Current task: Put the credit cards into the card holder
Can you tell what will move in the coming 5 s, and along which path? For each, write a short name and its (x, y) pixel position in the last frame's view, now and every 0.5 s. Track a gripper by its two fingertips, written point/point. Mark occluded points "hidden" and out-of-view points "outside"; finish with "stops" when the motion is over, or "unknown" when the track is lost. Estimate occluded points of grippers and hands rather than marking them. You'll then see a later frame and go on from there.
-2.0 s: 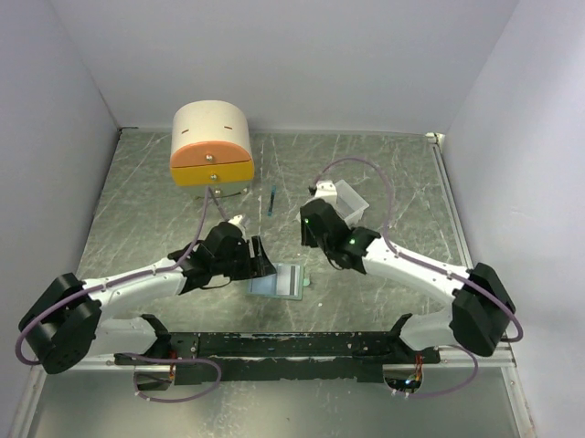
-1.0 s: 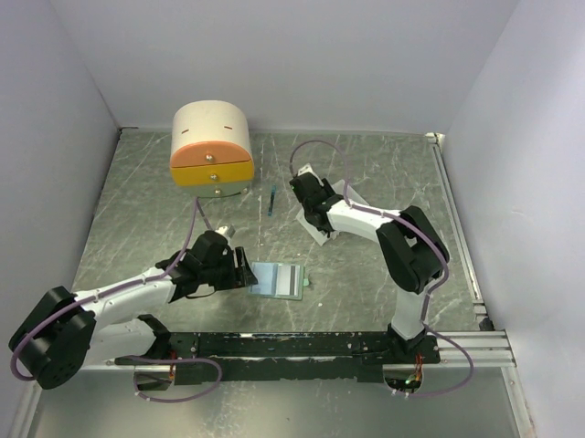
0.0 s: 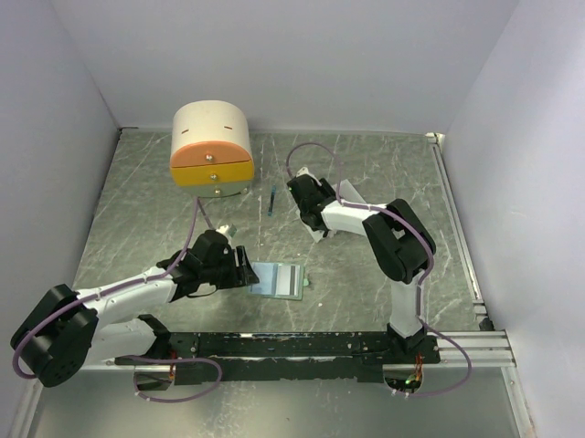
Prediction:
robot's right gripper: (334, 205)/(342, 199) (337, 200)/(344, 195) (338, 198)/(345, 193) (337, 200)/(345, 194) (339, 199)/(345, 194) (340, 198)/(346, 194) (341, 196)/(345, 193) (342, 195)/(345, 193) (343, 192)/(344, 191) (338, 196)/(342, 194) (330, 189)/(338, 187)

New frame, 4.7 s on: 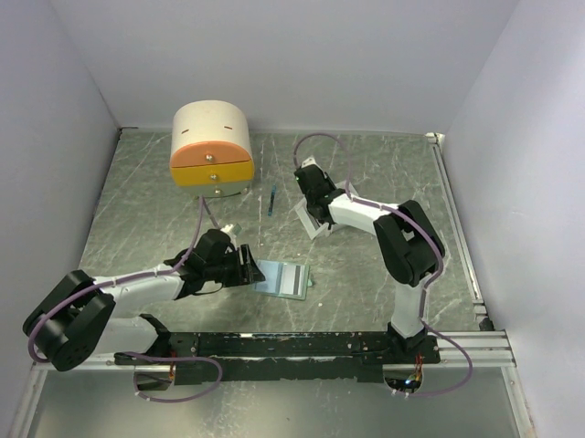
white card tray: (330, 209) (329, 209) (328, 210) (330, 215) (335, 230) (338, 236) stops
black credit card: (314, 218) (315, 218) (316, 217) (319, 224) (326, 239) (328, 245) stops
robot's left gripper: (249, 281)/(264, 278) (248, 272)/(263, 270) (245, 265)/(260, 264) (245, 266)/(260, 265) (253, 264)/(268, 263) (279, 233)/(290, 238) (300, 224)/(309, 233) (309, 229)/(315, 237) (315, 233)/(317, 236) stops
robot's right gripper: (334, 199)/(339, 196) (330, 188)/(341, 191) (339, 217)/(347, 226) (341, 221)/(346, 225) (349, 240)/(353, 243) (346, 244)/(356, 250) (341, 213)/(353, 211) (339, 229)/(350, 224) (338, 227)/(350, 220) (336, 236)/(349, 227) (336, 233)/(348, 223)

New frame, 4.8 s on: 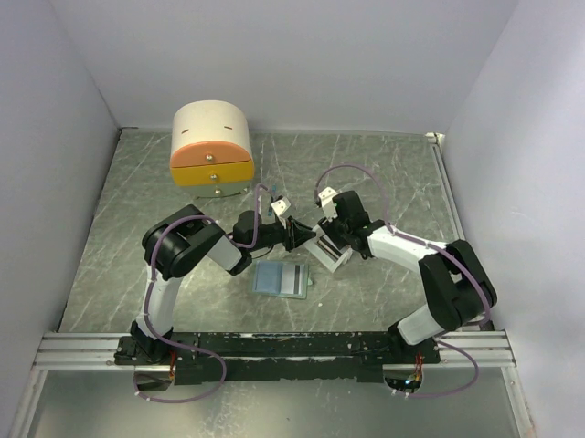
robot's right gripper: (337, 236)/(349, 226) (344, 230)/(354, 221) (347, 224)/(357, 217) (343, 229)/(352, 222) (353, 217)/(361, 212) (351, 221)/(355, 217) (350, 218)/(356, 214) stops

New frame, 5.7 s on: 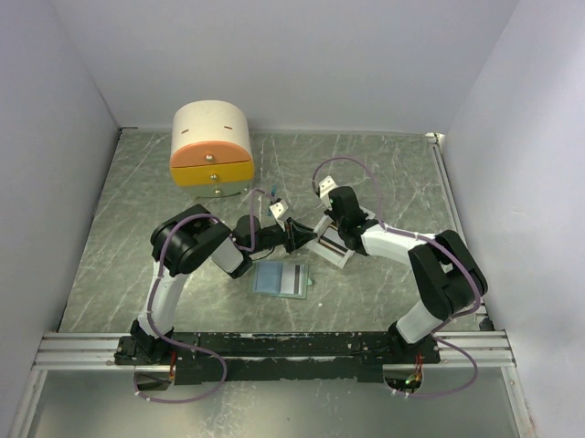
robot's right gripper: (353, 211)/(354, 211) (354, 210)/(355, 209) (355, 200)/(357, 200) (340, 212)/(353, 201) (344, 210)/(353, 202) (344, 211)/(352, 202) (350, 215)/(356, 209) (351, 216)/(357, 209) (353, 217)/(360, 211) (347, 218)/(356, 210) (341, 223)/(348, 215)

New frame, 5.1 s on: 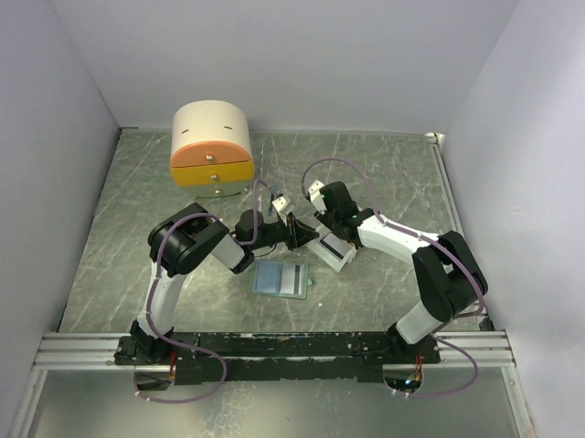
robot's right gripper: (340, 224)/(348, 216) (331, 236)/(345, 221) (336, 234)/(345, 225) (346, 228)/(352, 222) (348, 222)/(352, 219) (348, 216)/(352, 212) (347, 214)/(351, 210) (345, 214)/(351, 209) (347, 213)/(352, 209) (348, 215)/(353, 210) (353, 211)/(355, 209)

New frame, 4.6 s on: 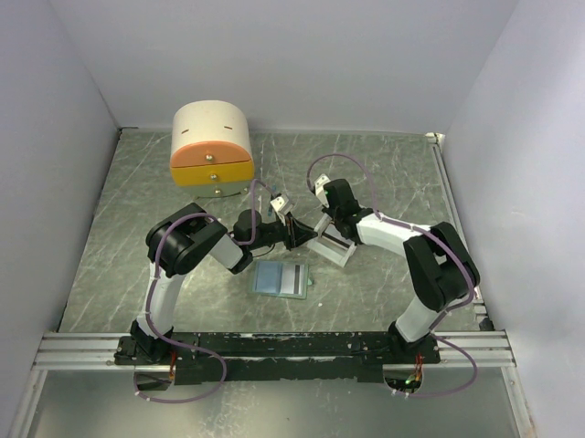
robot's right gripper: (351, 212)/(354, 209) (355, 211)/(357, 209) (360, 207)/(361, 206) (350, 210)/(355, 205) (347, 213)/(351, 208) (354, 205)/(354, 204) (332, 211)/(338, 203) (329, 216)/(336, 211) (327, 228)/(334, 224) (328, 231)/(329, 230) (330, 225)/(330, 225)

